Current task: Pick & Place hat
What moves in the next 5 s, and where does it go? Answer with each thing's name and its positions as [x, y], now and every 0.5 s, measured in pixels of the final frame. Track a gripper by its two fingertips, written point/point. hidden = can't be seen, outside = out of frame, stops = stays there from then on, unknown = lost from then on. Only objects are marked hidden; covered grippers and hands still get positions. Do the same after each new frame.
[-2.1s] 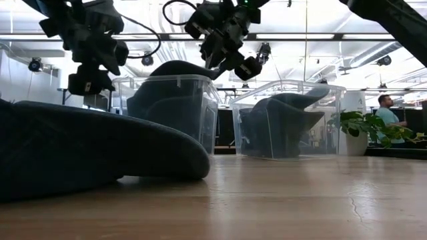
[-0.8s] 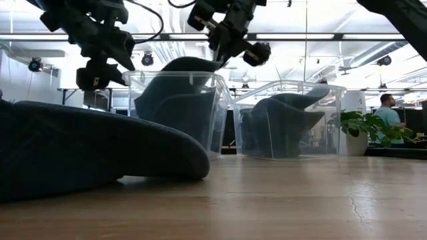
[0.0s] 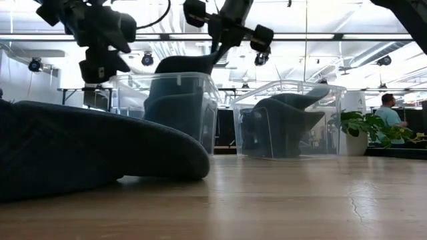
dark baseball cap: [176, 91] [173, 94] [173, 99] [174, 100] [174, 101] [170, 101] [178, 102] [178, 102] [178, 103] [178, 105] [179, 107]
clear plastic bin: [167, 116] [177, 118] [181, 119] [180, 119] [180, 119] [176, 119] [183, 119] stops
dark baseball cap: [173, 125] [179, 127] [182, 128] [181, 129] [181, 129] [178, 129] [185, 130] stops
robot's left gripper: [126, 70]/[127, 54] [149, 82]/[150, 67] [146, 59]/[146, 40] [157, 29]/[158, 15] [161, 55]/[166, 47] [172, 94]/[177, 87] [193, 113]/[199, 107] [192, 114]/[198, 109] [195, 108]/[200, 103] [195, 108]/[200, 103] [192, 95]/[197, 90]
robot's right gripper: [213, 62]/[213, 62] [198, 64]/[199, 64] [202, 73]/[202, 73] [198, 76]/[205, 80] [204, 67]/[211, 71] [199, 81]/[202, 84] [204, 83]/[207, 86] [216, 64]/[219, 67] [208, 70]/[211, 73] [204, 80]/[206, 81] [205, 70]/[207, 71]

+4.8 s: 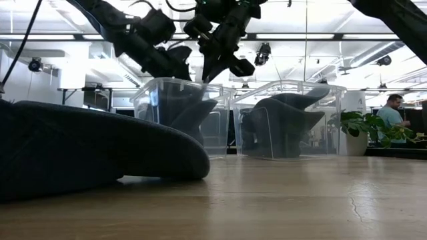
robot's left gripper: [194, 103]/[199, 97] [186, 89]/[190, 83] [169, 83]/[173, 77] [150, 74]/[154, 67] [132, 68]/[134, 60] [114, 71]/[115, 63] [106, 78]/[108, 69] [116, 80]/[122, 70] [89, 109]/[100, 100] [39, 136]/[50, 127] [34, 133]/[37, 119]
robot's right gripper: [204, 80]/[206, 81] [212, 72]/[214, 74] [214, 66]/[216, 67] [213, 56]/[219, 62] [211, 40]/[220, 49] [211, 42]/[224, 51] [241, 46]/[255, 57] [322, 35]/[323, 44] [379, 55]/[376, 58] [359, 68]/[360, 75] [277, 56]/[286, 69]

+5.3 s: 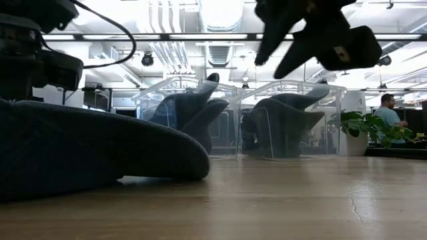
dark baseball cap: [83, 148] [81, 147] [81, 147] [80, 147] [79, 143] [73, 127] [82, 91] [120, 35] [153, 8] [160, 9] [163, 9]
robot's left gripper: [14, 132]/[13, 117] outside outside [10, 69]/outside outside outside outside outside outside outside outside
robot's right gripper: [266, 63]/[279, 76] [207, 60]/[224, 84] [238, 98]/[235, 104] [210, 113]/[194, 107] [183, 143]/[168, 129] [172, 156]/[170, 152] [160, 103]/[160, 103] [200, 15]/[200, 15] outside outside outside

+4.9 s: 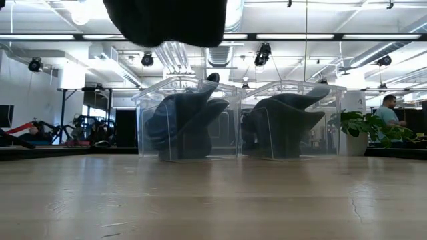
dark baseball cap: [165, 9] [154, 6] [143, 2] [139, 4] [134, 6] [125, 11] [102, 25] [83, 36] [73, 26] [57, 9] [67, 9]
robot's left gripper: outside outside outside outside outside outside outside outside [31, 6]/outside outside outside
robot's right gripper: outside outside outside outside outside outside outside [196, 3]/[195, 2] outside outside outside

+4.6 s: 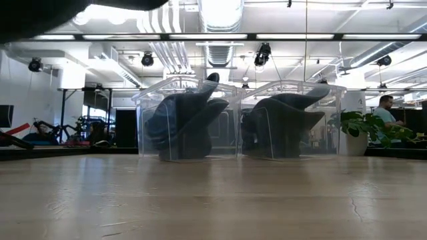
dark baseball cap: [53, 5] [70, 10] [95, 15] [142, 35] [185, 67] [186, 88] [182, 93] [180, 93] [179, 93] stops
robot's left gripper: outside outside outside outside outside [113, 4]/outside [129, 23]/[133, 19] [133, 25]/[137, 20] [133, 26]/[137, 20] [152, 49]/[154, 46] [158, 79]/[159, 77]
robot's right gripper: outside outside outside [205, 9]/[205, 8] [219, 51]/[220, 51] [215, 74]/[215, 74] [206, 81]/[206, 81] [203, 86]/[205, 84] [207, 71]/[209, 69] [233, 27]/[236, 29] [234, 25]/[237, 28]

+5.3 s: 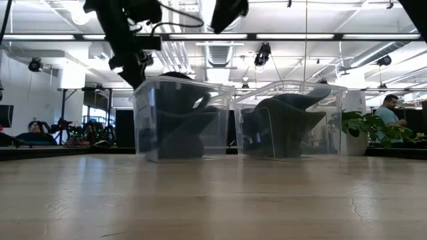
dark baseball cap: [176, 117] [173, 117] [171, 117] [168, 117] [171, 117] [173, 118] [177, 119] [181, 119] [185, 119] [189, 119] [189, 119]
dark baseball cap: [175, 94] [171, 94] [167, 94] [163, 95] [164, 93] [167, 94] [174, 99] [178, 99] [182, 99] [186, 99] [186, 99]
clear plastic bin: [182, 119] [180, 119] [177, 119] [175, 119] [177, 120] [178, 119] [182, 120] [186, 120] [190, 120] [194, 121] [194, 121]
dark baseball cap: [181, 134] [179, 134] [176, 134] [173, 133] [176, 133] [179, 134] [183, 135] [187, 135] [191, 135] [195, 135] [195, 135]
robot's left gripper: [147, 93]/[145, 95] [144, 92]/[145, 93] [118, 81]/[122, 78] [126, 105]/[130, 98] [136, 105]/[141, 98] [128, 81]/[133, 73] [135, 90]/[140, 85] [145, 90]/[149, 85] [143, 94]/[148, 89] [118, 86]/[122, 81] [134, 111]/[139, 109]
robot's right gripper: [217, 30]/[219, 34] [201, 71]/[210, 76] [201, 88]/[209, 95] [199, 80]/[199, 80] [197, 81]/[197, 81] [207, 88]/[211, 90] [209, 72]/[214, 76] [205, 90]/[211, 93] [207, 92]/[212, 94] [234, 65]/[238, 68] [258, 94]/[260, 93]

